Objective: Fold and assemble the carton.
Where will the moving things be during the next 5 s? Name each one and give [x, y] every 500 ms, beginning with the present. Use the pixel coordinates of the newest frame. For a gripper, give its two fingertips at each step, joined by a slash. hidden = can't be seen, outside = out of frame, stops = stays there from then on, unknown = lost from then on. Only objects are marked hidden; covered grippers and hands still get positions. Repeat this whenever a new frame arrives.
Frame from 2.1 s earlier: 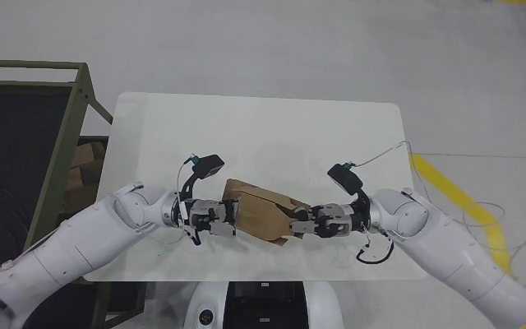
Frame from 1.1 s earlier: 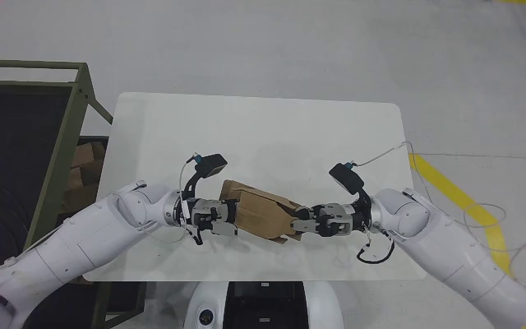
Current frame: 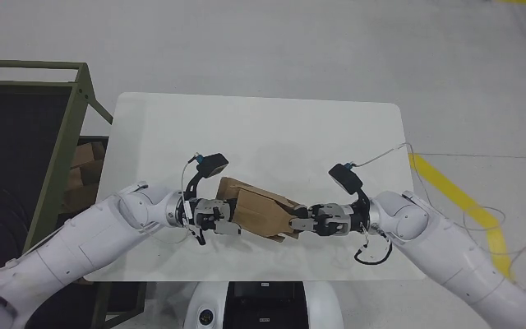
brown cardboard carton: [258, 210] [262, 209] [258, 211] [254, 212] [256, 214] [256, 215] [254, 210] [252, 205] [252, 202] stops
robot's left gripper: [261, 207]/[236, 233] [258, 205]/[235, 231] [259, 213]/[243, 232] [259, 215]/[245, 233] [259, 219]/[249, 232] [259, 223]/[253, 232] [257, 226]/[257, 227] [257, 212]/[257, 212] [256, 209]/[256, 210] [255, 205]/[255, 205] [255, 203]/[255, 203]
robot's right gripper: [288, 223]/[288, 223] [290, 223]/[289, 223] [290, 223]/[290, 222] [293, 221]/[293, 221] [291, 229]/[291, 228] [292, 229]/[291, 228] [292, 230]/[291, 228] [317, 242]/[299, 201] [317, 230]/[305, 192] [319, 225]/[316, 180] [313, 229]/[315, 181]

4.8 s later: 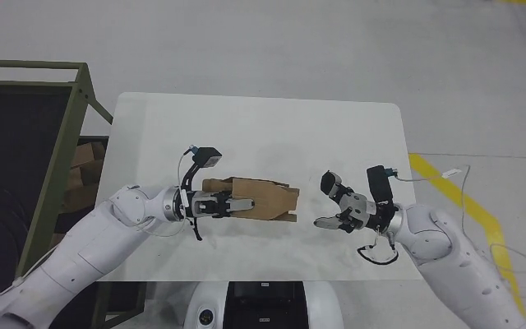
robot's left gripper: [255, 203]/[255, 203] [257, 203]/[257, 203] [258, 205]/[257, 205] [258, 203]/[258, 204] [260, 204]/[260, 204] [262, 206]/[262, 206] [263, 208]/[263, 208] [264, 208]/[264, 208] [261, 210]/[261, 210] [257, 208]/[256, 208] [256, 209]/[256, 209]
robot's right gripper: [315, 225]/[317, 179] [311, 249]/[303, 191] [307, 255]/[293, 196] [310, 259]/[292, 197] [307, 276]/[286, 202] [283, 280]/[270, 203] [261, 282]/[256, 205] [260, 281]/[256, 205] [274, 283]/[269, 201] [300, 278]/[308, 196] [291, 266]/[306, 189]

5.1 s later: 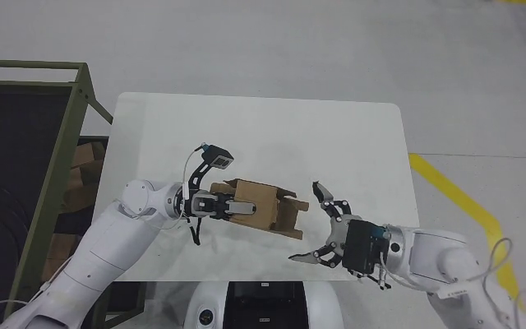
robot's right gripper: [289, 263]/[306, 188] [282, 245]/[298, 193] [282, 233]/[297, 192] [284, 221]/[291, 203] [286, 225]/[297, 197] [291, 239]/[302, 208] [284, 238]/[296, 206] [284, 227]/[294, 202] [285, 227]/[299, 198] [282, 239]/[293, 205] [286, 258]/[299, 198]

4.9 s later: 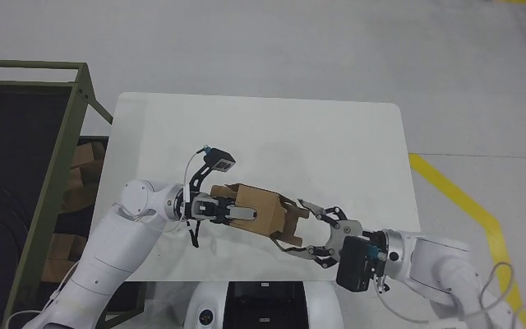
brown cardboard carton: [259, 211] [259, 211] [260, 211] [259, 211] [258, 211] [256, 211] [255, 211] [255, 210] [257, 210] [257, 204] [258, 200]
robot's left gripper: [257, 215]/[257, 215] [258, 215]/[258, 215] [259, 216]/[259, 216] [259, 216]/[259, 216] [258, 216]/[258, 216] [258, 216]/[258, 216] [258, 216]/[258, 216] [258, 216]/[258, 216] [258, 215]/[258, 216] [258, 207]/[258, 207] [263, 205]/[263, 206]
robot's right gripper: [285, 255]/[297, 201] [290, 265]/[306, 191] [283, 238]/[293, 202] [281, 233]/[288, 206] [276, 227]/[282, 206] [269, 227]/[274, 207] [262, 227]/[266, 208] [255, 226]/[259, 207] [262, 223]/[267, 205] [288, 236]/[297, 200] [298, 253]/[324, 181]

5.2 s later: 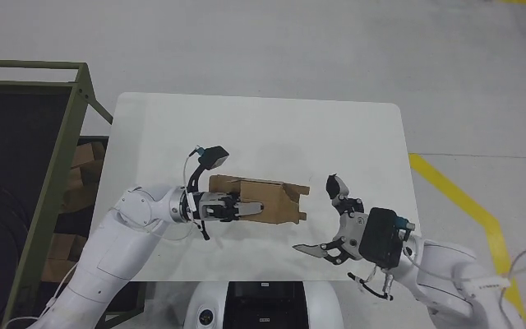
robot's left gripper: [264, 207]/[264, 207] [262, 207]/[262, 207] [264, 209]/[264, 210] [266, 213]/[266, 213] [266, 214]/[266, 215] stops
robot's right gripper: [293, 252]/[321, 180] [279, 230]/[314, 168] [292, 218]/[325, 166] [298, 215]/[323, 166] [292, 216]/[312, 168] [294, 216]/[313, 170] [289, 220]/[303, 174] [287, 203]/[293, 186] [288, 213]/[295, 189] [288, 215]/[291, 198] [283, 218]/[286, 201]

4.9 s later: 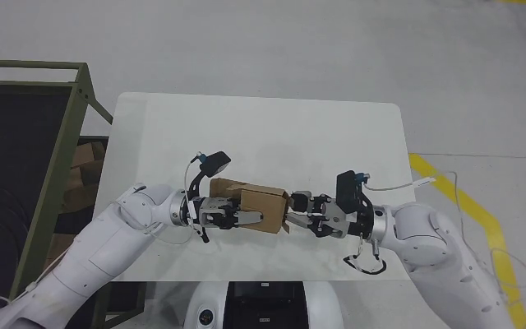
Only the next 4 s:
robot's right gripper: [284, 218]/[288, 201] [279, 219]/[282, 203] [276, 222]/[278, 210] [272, 220]/[273, 209] [265, 223]/[266, 211] [268, 225]/[268, 209] [275, 226]/[275, 210] [284, 229]/[283, 210] [299, 240]/[297, 198]

